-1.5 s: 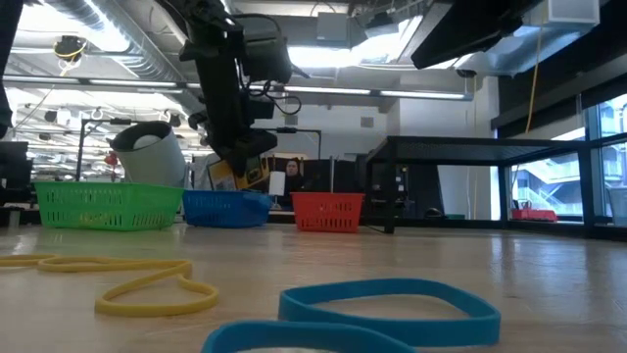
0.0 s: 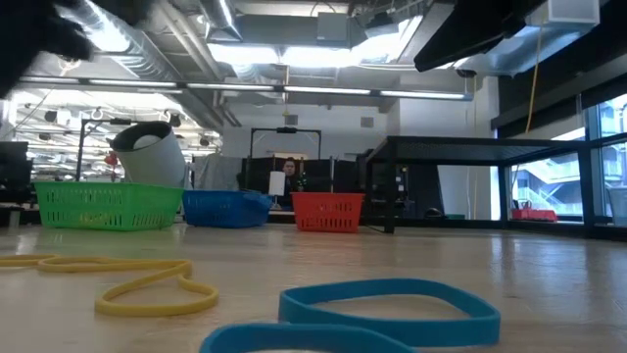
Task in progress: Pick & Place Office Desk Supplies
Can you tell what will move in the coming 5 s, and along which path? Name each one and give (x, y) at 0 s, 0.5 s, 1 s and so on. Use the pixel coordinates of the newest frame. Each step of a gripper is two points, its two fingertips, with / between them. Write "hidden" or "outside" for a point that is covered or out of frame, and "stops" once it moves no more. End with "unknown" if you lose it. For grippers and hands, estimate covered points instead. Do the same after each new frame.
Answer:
yellow rubber band: hidden hidden hidden hidden hidden hidden hidden (85, 192) (118, 162) (171, 113) (228, 79)
robot's left gripper: (0, 96)/outside outside outside outside outside outside outside (24, 166)/(24, 166) (148, 91)/(148, 91) (209, 2)/(209, 2) outside
robot's right gripper: (418, 64)/(418, 69) (406, 67)/(408, 69) (399, 75)/(403, 77) (390, 75)/(395, 78) stops

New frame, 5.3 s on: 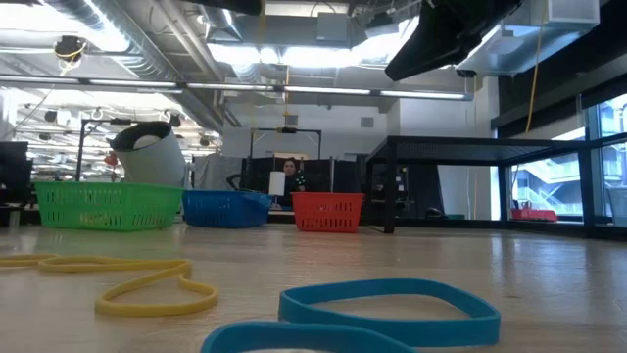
yellow rubber band: (265, 74) (283, 69) (297, 111) (334, 167) (329, 188) hidden hidden hidden hidden hidden hidden
robot's left gripper: (259, 9)/(259, 9) (268, 12)/(268, 12) (299, 68)/(299, 68) (329, 126)/(329, 126) (329, 159)/(331, 159) (324, 143)/(332, 145) (256, 57)/(255, 33) outside outside outside outside
robot's right gripper: (388, 75)/(392, 79) (388, 75)/(392, 79) (385, 79)/(391, 81) (384, 81)/(390, 83) (384, 81)/(390, 83) (385, 83)/(391, 84) (385, 83)/(390, 86) (384, 82)/(390, 86) (373, 74)/(379, 77) stops

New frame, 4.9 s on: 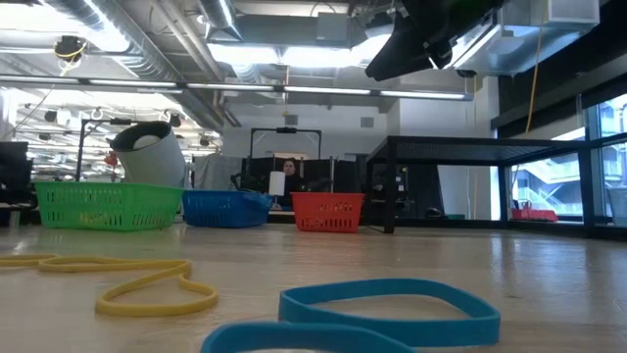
yellow rubber band: hidden hidden (58, 192) (318, 114) (339, 67) (319, 78) (305, 102) (340, 147) (338, 172) hidden hidden
robot's left gripper: outside outside (66, 127)/(66, 127) (302, 31)/(302, 31) outside outside (314, 67)/(314, 67) (321, 108)/(321, 108) (324, 142)/(325, 142) (324, 162)/(324, 162) (326, 165)/(331, 165)
robot's right gripper: (368, 75)/(375, 79) (368, 74)/(374, 79) (367, 73)/(374, 79) (368, 70)/(374, 77) (369, 67)/(377, 73) (369, 67)/(377, 73) (369, 62)/(373, 72) (373, 55)/(373, 69) stops

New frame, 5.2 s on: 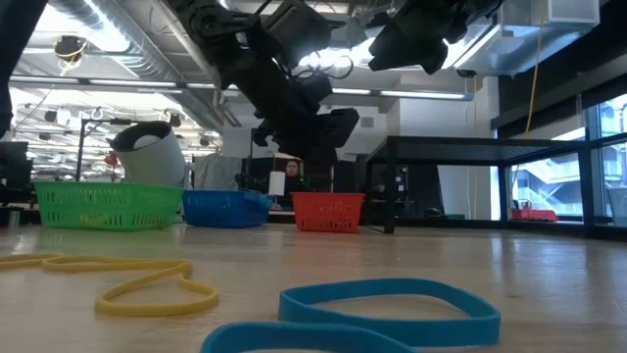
yellow rubber band: (18, 261) (18, 261) (18, 261) (18, 261) (18, 261) (18, 261) (105, 177) (192, 94) (253, 65) (295, 115) (317, 160)
yellow rubber band: (140, 284) (140, 284) (140, 284) (140, 284) (140, 284) (140, 284) (146, 284) (152, 284) stops
robot's left gripper: (325, 164)/(335, 165) (352, 114)/(362, 105) (144, 166)/(127, 151) outside outside outside (21, 240)/(20, 240) (225, 47)/(225, 48) (257, 27)/(257, 27) (302, 80)/(303, 80) (309, 141)/(310, 141)

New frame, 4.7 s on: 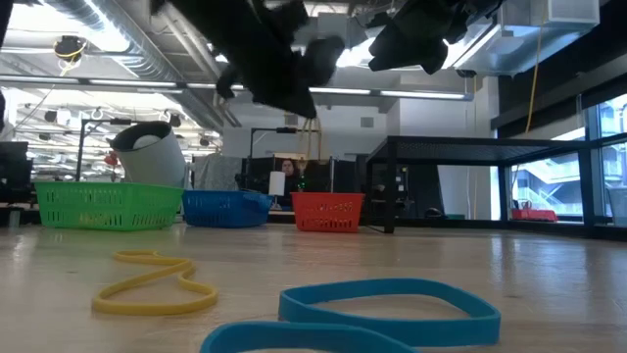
yellow rubber band: (311, 145) (321, 170) (330, 192) (333, 201) hidden hidden hidden hidden hidden hidden hidden
black tape roll: hidden hidden hidden hidden hidden hidden hidden hidden (2, 256) (132, 133) (252, 55)
robot's left gripper: (313, 114)/(313, 114) (323, 151)/(323, 151) (334, 178)/(334, 178) (336, 179)/(340, 179) (338, 154)/(347, 150) (301, 114)/(296, 93) (24, 94)/outside outside outside (33, 222)/(31, 222) (265, 63)/(265, 63)
robot's right gripper: (372, 53)/(372, 68) (372, 53)/(372, 68) (372, 53)/(372, 68) (372, 53)/(372, 68) (372, 53)/(372, 68) (372, 53)/(372, 68) (372, 53)/(372, 68) (370, 53)/(370, 66) (366, 47)/(366, 61) (366, 46)/(366, 60) (359, 34)/(360, 50)

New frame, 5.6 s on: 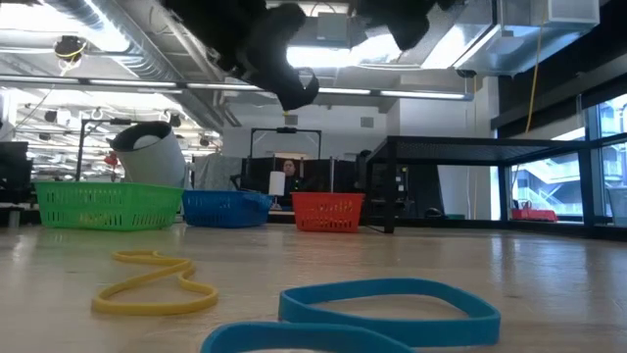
black tape roll: (301, 86) (326, 125) (322, 142) (320, 173) (319, 181) hidden hidden hidden hidden hidden hidden
robot's left gripper: (304, 99)/(304, 99) (330, 134)/(330, 134) (326, 150)/(326, 150) (330, 177)/(331, 177) (326, 181)/(333, 181) (324, 158)/(332, 156) (305, 104)/(307, 96) (271, 98)/(268, 94) (272, 92)/(269, 86) stops
robot's right gripper: outside/(359, 8) outside outside outside outside outside outside (583, 122)/(564, 149) outside outside outside

